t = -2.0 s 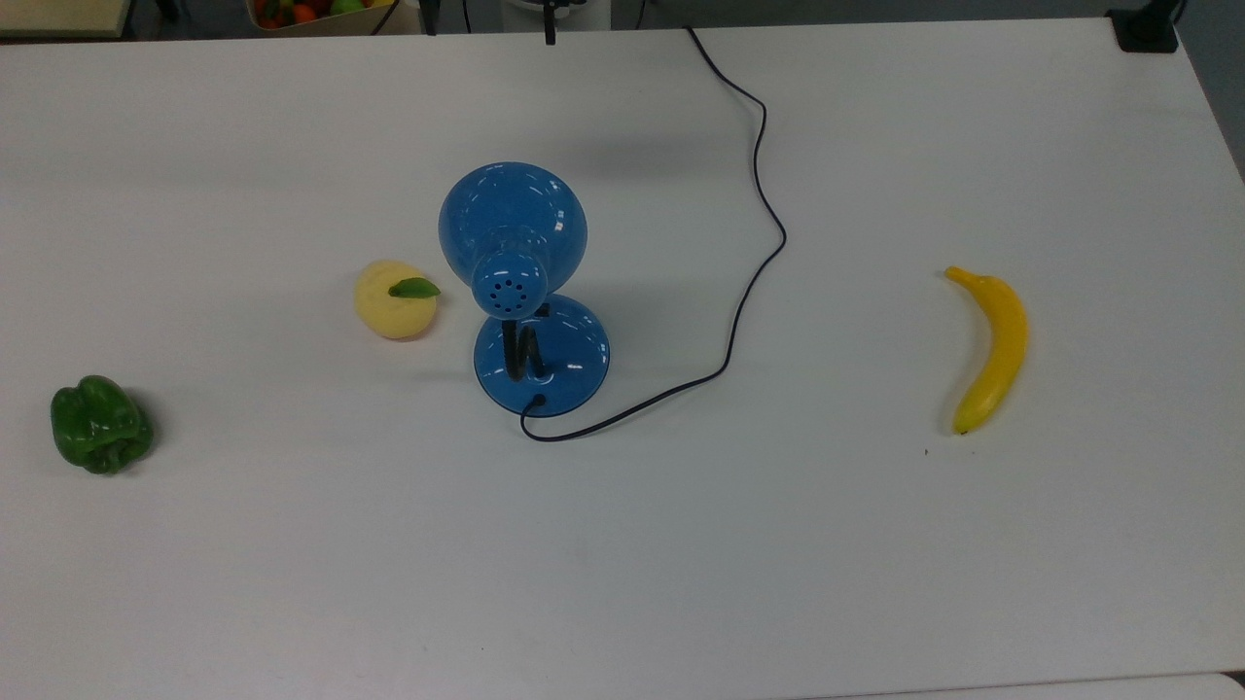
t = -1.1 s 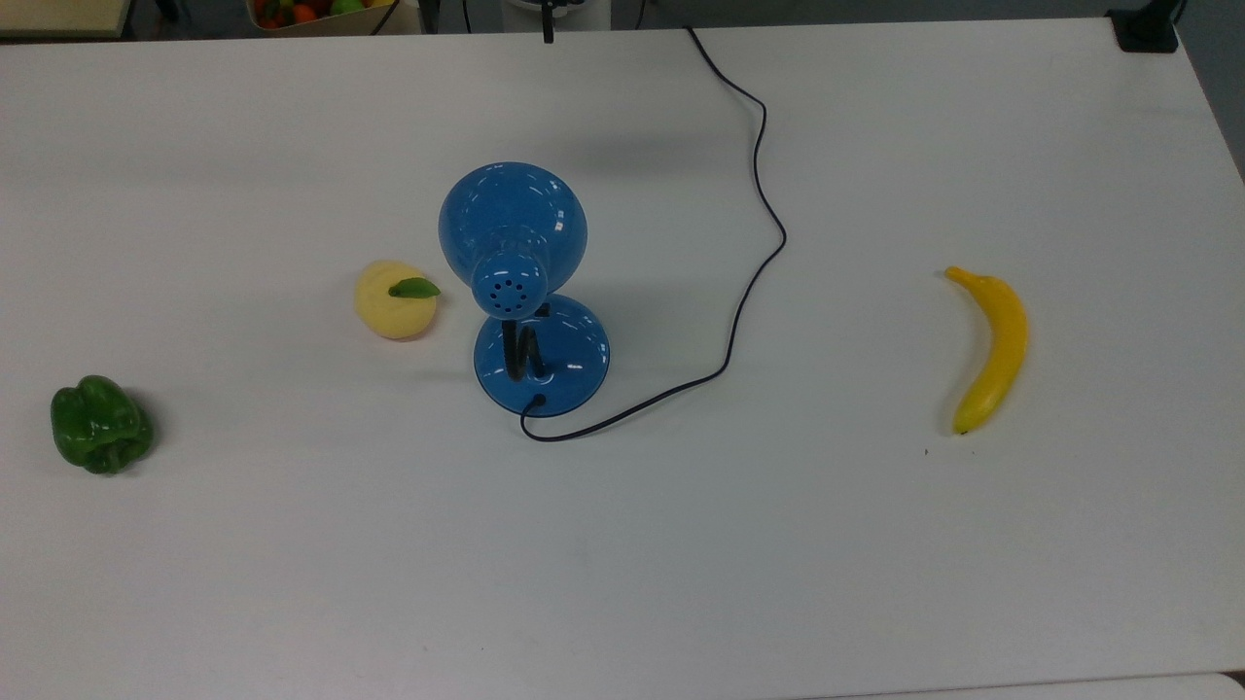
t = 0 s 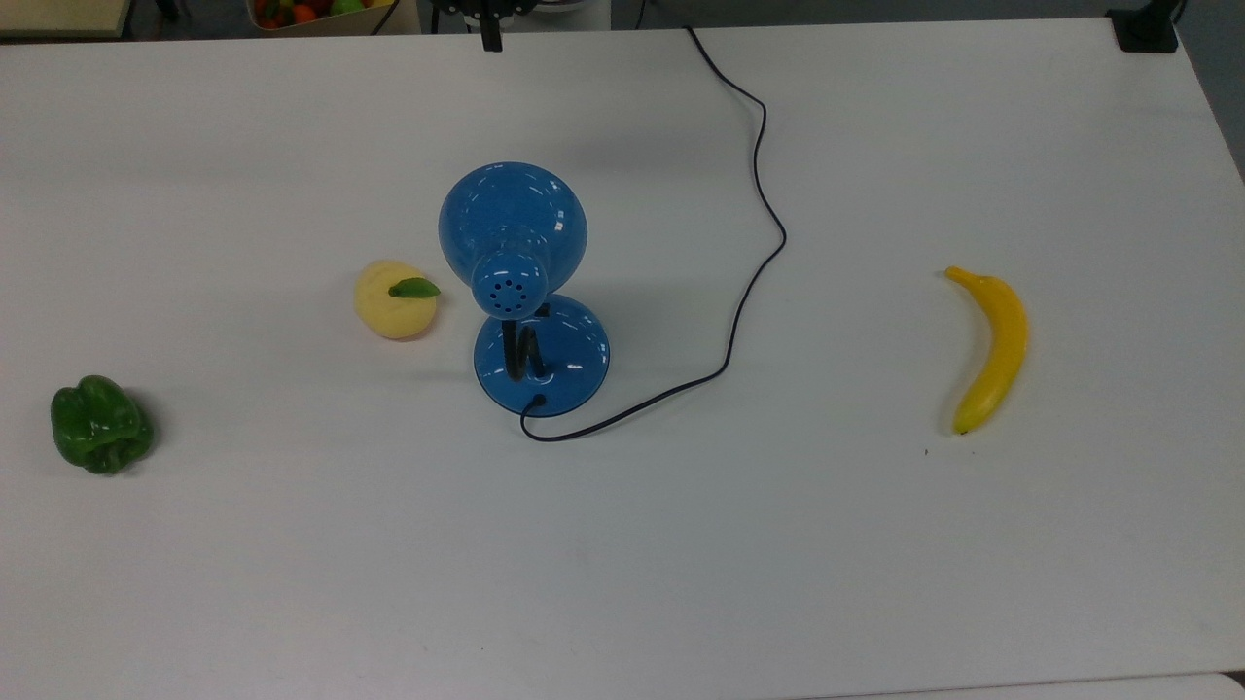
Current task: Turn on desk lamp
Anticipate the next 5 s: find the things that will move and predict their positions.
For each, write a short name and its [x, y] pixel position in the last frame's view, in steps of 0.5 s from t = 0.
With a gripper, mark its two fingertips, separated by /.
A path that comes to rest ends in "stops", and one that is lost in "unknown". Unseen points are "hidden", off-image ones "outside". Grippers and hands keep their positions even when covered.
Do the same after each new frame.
black robot gripper: [488, 51]/[498, 51] [500, 79]/[510, 79] [509, 138]/[519, 138] [517, 212]/[527, 212] [524, 267]/[534, 267] [527, 292]/[537, 292] [529, 308]/[538, 308] [529, 314]/[539, 314] stops

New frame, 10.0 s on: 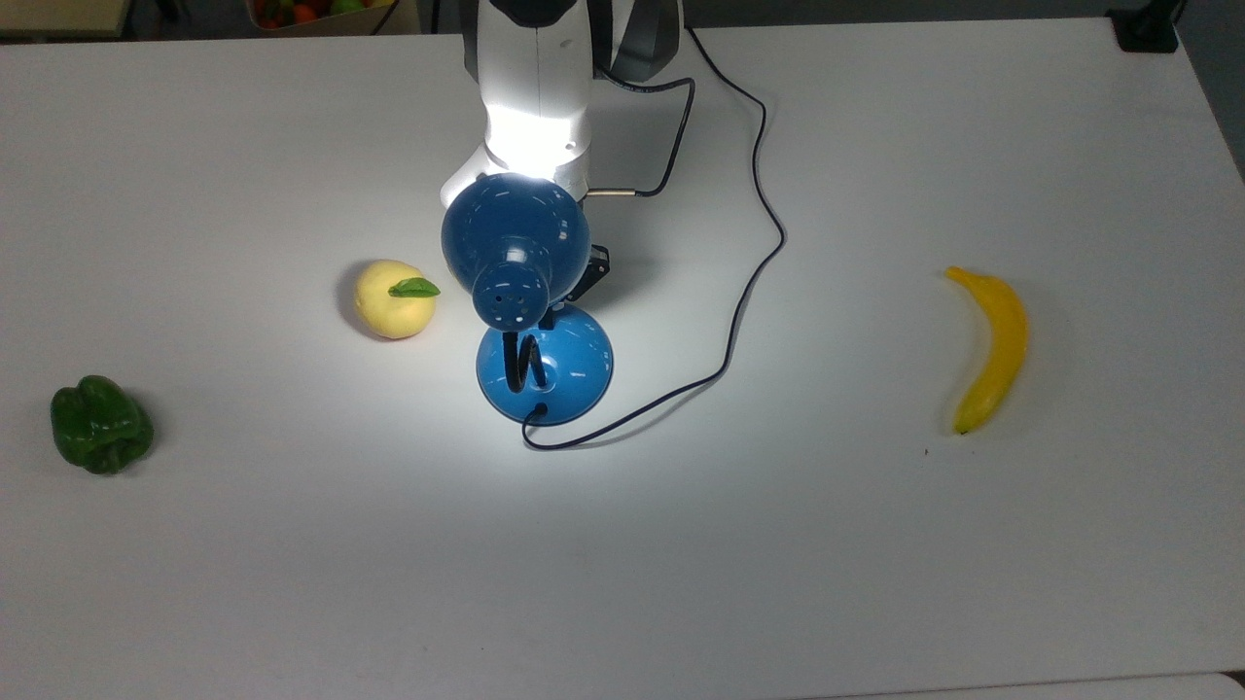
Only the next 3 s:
black robot gripper: [543, 327]/[552, 327] [537, 309]/[547, 309] [528, 251]/[538, 251] [512, 165]/[524, 165] [488, 86]/[500, 86] outside outside

